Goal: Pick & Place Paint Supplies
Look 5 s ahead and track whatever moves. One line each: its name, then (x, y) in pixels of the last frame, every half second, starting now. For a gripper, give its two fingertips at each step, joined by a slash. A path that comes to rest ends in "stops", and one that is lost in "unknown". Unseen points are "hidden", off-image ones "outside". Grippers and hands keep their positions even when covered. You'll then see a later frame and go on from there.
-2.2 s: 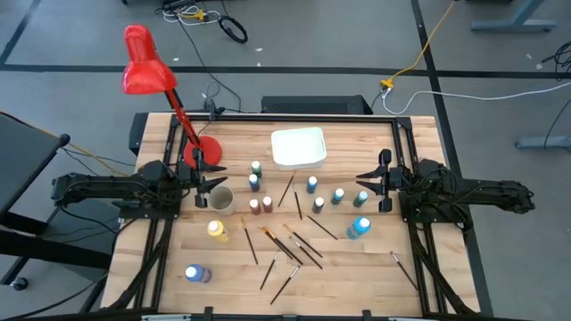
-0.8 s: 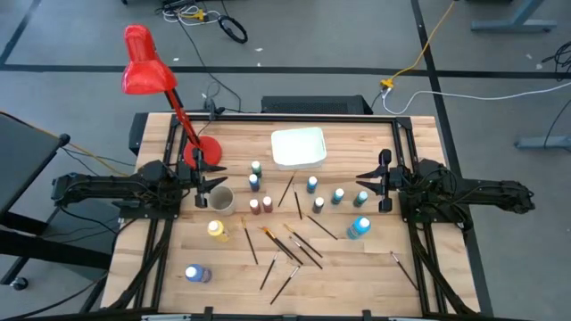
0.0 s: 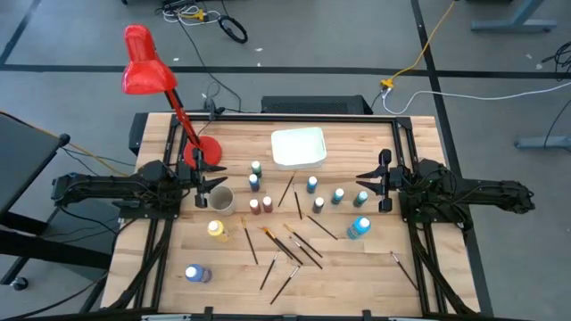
robot's right gripper: (356, 182)/(356, 177) (356, 182)/(356, 177) (355, 182)/(356, 177) (355, 182)/(356, 177) (355, 182)/(356, 177) (356, 181)/(356, 176) (359, 182)/(358, 178) (367, 206)/(363, 199) (361, 236)/(351, 224) (358, 241)/(348, 231) (354, 238)/(350, 234)

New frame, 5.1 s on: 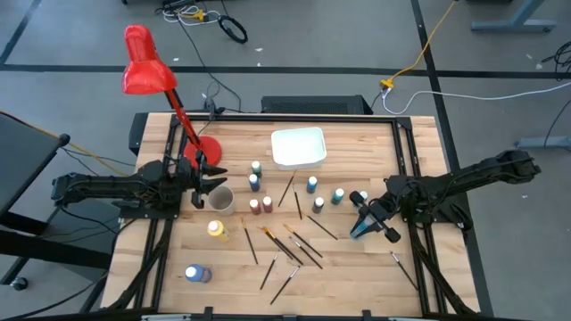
large cyan paint bottle: (361, 227) (346, 214) (332, 166) (316, 147) (315, 139) stops
robot's left gripper: (228, 171)/(228, 179) (228, 170)/(228, 178) (227, 169)/(227, 177) (227, 169)/(227, 177) (227, 169)/(227, 177) (227, 169)/(227, 177) (228, 171)/(227, 179) (218, 209)/(212, 217) (222, 217)/(216, 225) (224, 225)/(214, 236) (228, 224)/(220, 234)
robot's right gripper: (354, 238)/(350, 234) (351, 207)/(349, 202) (324, 149)/(326, 144) (298, 117)/(301, 115) (303, 115)/(306, 113) (303, 115)/(308, 112) (297, 114)/(304, 108) (282, 153)/(284, 144) (280, 170)/(281, 160) (280, 174)/(280, 164) (280, 174)/(280, 165)

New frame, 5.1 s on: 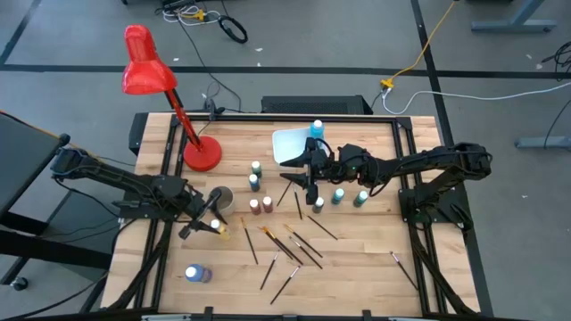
large yellow paint bottle: (220, 229) (225, 226) (268, 195) (295, 161) (301, 142) stops
robot's left gripper: (227, 226)/(221, 234) (229, 218)/(224, 225) (275, 182)/(274, 190) (308, 146)/(310, 154) (308, 122)/(312, 128) (303, 119)/(307, 124) (302, 119)/(307, 124) (303, 118)/(309, 126) (294, 125)/(300, 135) (288, 137)/(289, 139) (289, 138)/(289, 138)
robot's right gripper: (280, 175)/(280, 165) (289, 184)/(287, 174) (320, 190)/(320, 183) (345, 157)/(345, 156) stops

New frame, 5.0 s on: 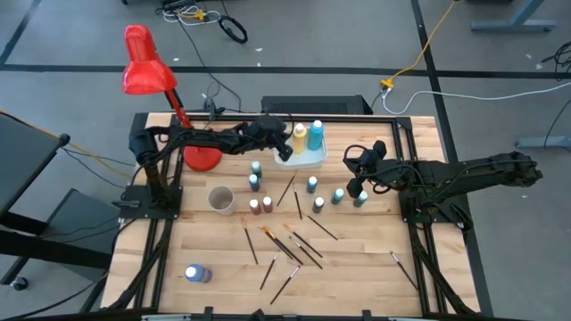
robot's left gripper: (289, 138)/(289, 138) (293, 135)/(293, 135) (291, 143)/(292, 143) (296, 139)/(296, 140) (294, 139)/(295, 140) (274, 141)/(275, 145) (243, 184)/(240, 193) (220, 241)/(213, 247) (201, 263)/(194, 267) (202, 265)/(194, 270) (199, 275)/(186, 280)
robot's right gripper: (343, 160)/(343, 160) (343, 160)/(343, 160) (343, 160)/(343, 160) (343, 160)/(343, 160) (342, 161)/(342, 161) (340, 164)/(340, 163) (340, 164)/(340, 163) (336, 167)/(336, 166) stops

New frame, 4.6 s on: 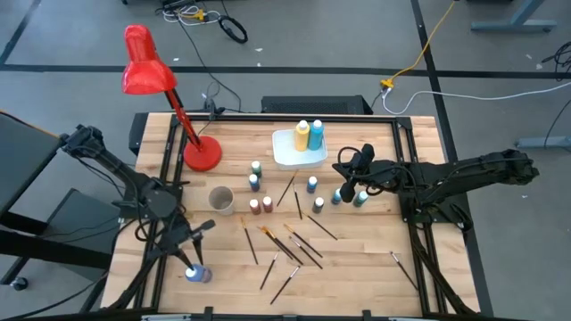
large dark blue paint bottle: (198, 274) (199, 274) (204, 267) (231, 231) (258, 195) (281, 162) (284, 153) (287, 144) (287, 138) stops
robot's left gripper: (202, 266)/(193, 271) (200, 276)/(187, 281) (203, 276)/(191, 281) (212, 275)/(204, 280) (250, 223)/(246, 233) (278, 142)/(282, 149) (281, 123)/(285, 128) (285, 128)/(290, 133) (289, 123)/(294, 128) stops

